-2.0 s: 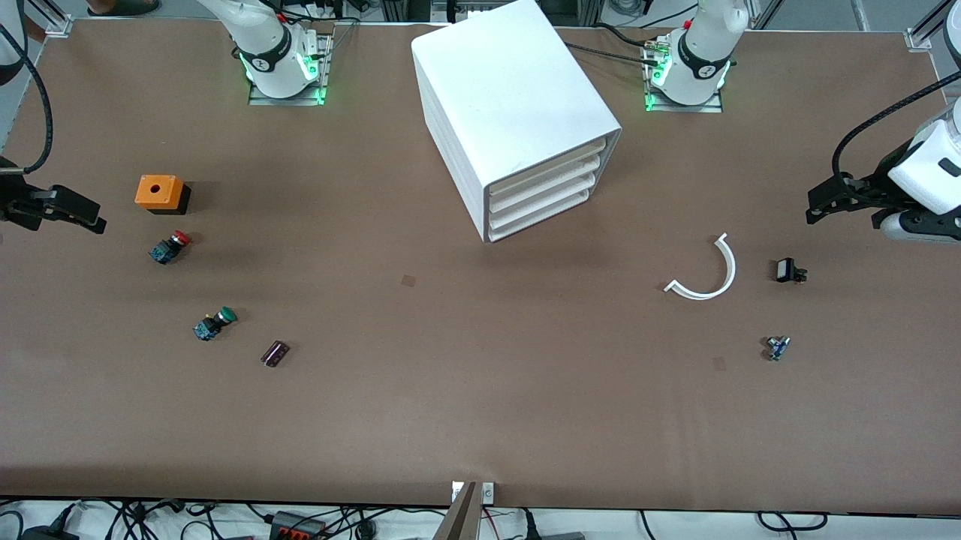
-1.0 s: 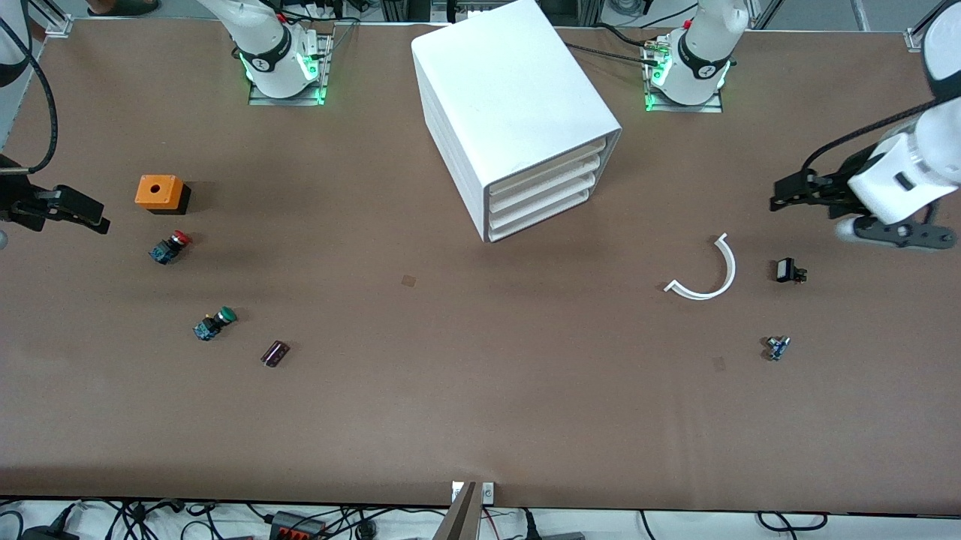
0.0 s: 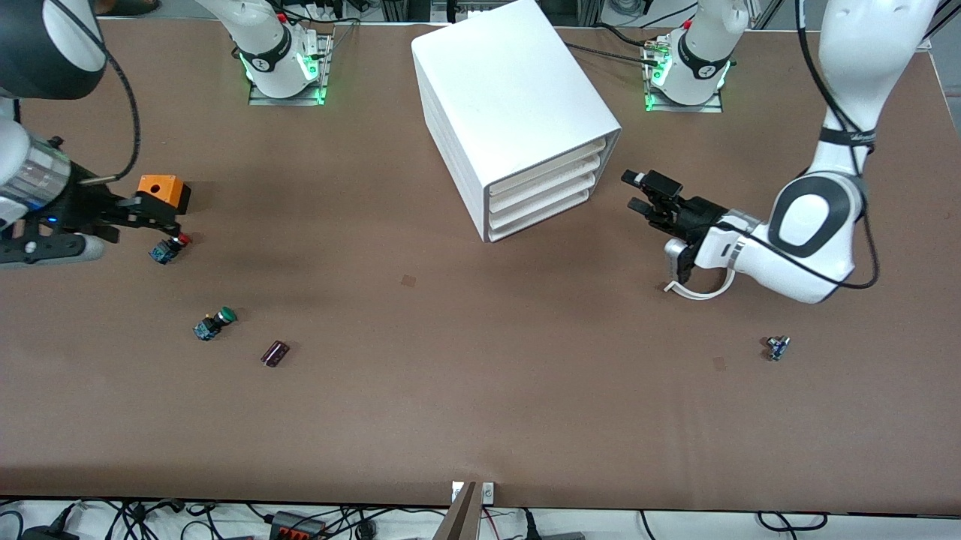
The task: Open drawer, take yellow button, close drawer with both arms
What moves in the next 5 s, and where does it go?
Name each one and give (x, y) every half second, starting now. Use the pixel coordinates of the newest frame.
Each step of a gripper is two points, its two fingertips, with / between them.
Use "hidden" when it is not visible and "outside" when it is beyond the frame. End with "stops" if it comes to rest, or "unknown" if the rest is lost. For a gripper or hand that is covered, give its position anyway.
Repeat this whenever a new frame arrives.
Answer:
white top drawer: (520, 102) (520, 102) (521, 105) (532, 128) (542, 151) (548, 163) (550, 168) stops
robot's left gripper: (624, 175)/(629, 201) (588, 167)/(585, 186) (571, 152)/(569, 165) (567, 153)/(566, 156) (583, 181)/(583, 185) (602, 219)/(601, 223) (608, 222)/(609, 234) (644, 224)/(668, 236) (701, 254)/(742, 261) (721, 267)/(769, 264) (718, 268)/(765, 262)
robot's right gripper: (119, 237)/(175, 232) (191, 244)/(245, 232) (258, 260)/(311, 240) (286, 262)/(339, 239) (308, 268)/(360, 243) (350, 266)/(401, 240) (392, 258)/(443, 230) (448, 233)/(499, 210) (501, 215)/(551, 199) (533, 207)/(581, 194) (542, 210)/(587, 197)

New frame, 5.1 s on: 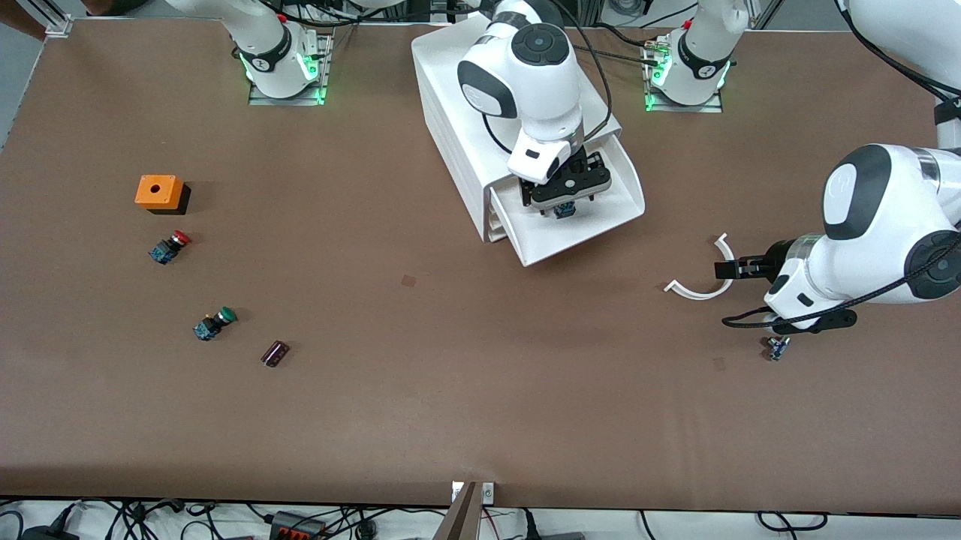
white top drawer: (553, 174) (553, 174) (553, 174) (553, 174) (553, 174) (553, 174) (552, 173) (547, 161) (536, 137) (528, 119) (522, 107)
yellow push button: (560, 197) (562, 198) (566, 199) (527, 210) (430, 247) (346, 275) (312, 287) (314, 288) (319, 295) stops
robot's left gripper: (718, 268)/(765, 262) (718, 267)/(765, 262) (718, 268)/(765, 262) (720, 270)/(769, 265) (675, 284)/(722, 275) (607, 285)/(649, 270) (573, 267)/(613, 250) (556, 246)/(596, 231) (543, 226)/(583, 214) (536, 212)/(576, 201) (527, 200)/(567, 190)
robot's right gripper: (543, 212)/(589, 199) (550, 214)/(584, 204) (560, 215)/(580, 209) (524, 219)/(548, 214) (396, 268)/(420, 266) (324, 292)/(345, 288) (300, 300)/(319, 294) (310, 304)/(328, 300) (313, 311)/(330, 307) (313, 317)/(335, 312) (276, 312)/(321, 302)

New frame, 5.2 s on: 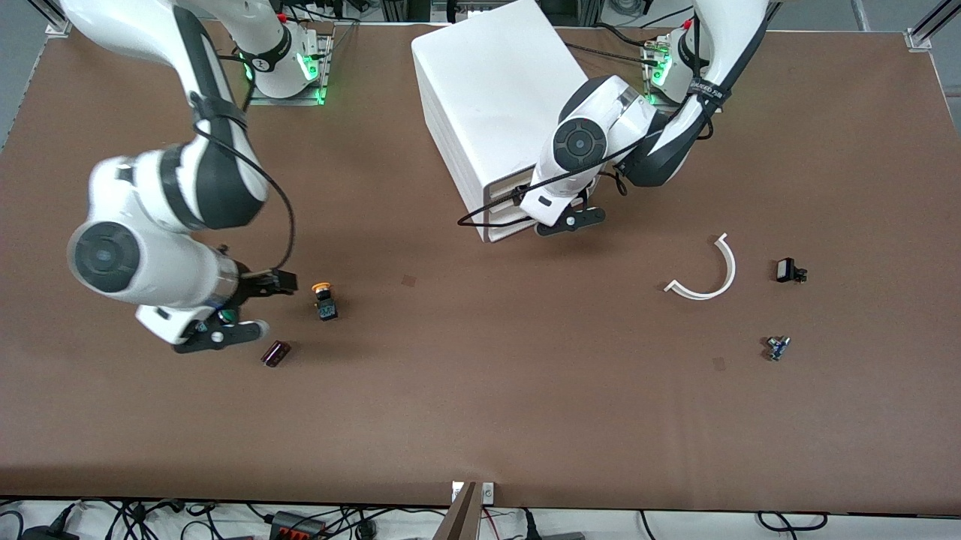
robot's left gripper: (526, 200)/(567, 189) (544, 216)/(585, 205) (606, 249)/(654, 241) (700, 251)/(757, 253) (772, 223)/(831, 231) (792, 221)/(853, 227) (788, 215)/(848, 222) (782, 214)/(842, 221) stops
robot's right gripper: (239, 299)/(288, 290) (157, 281)/(215, 276) (89, 273)/(151, 273) (8, 243)/(72, 248) (10, 214)/(71, 219) (17, 211)/(78, 216) (20, 197)/(81, 203) (28, 180)/(89, 186) stops

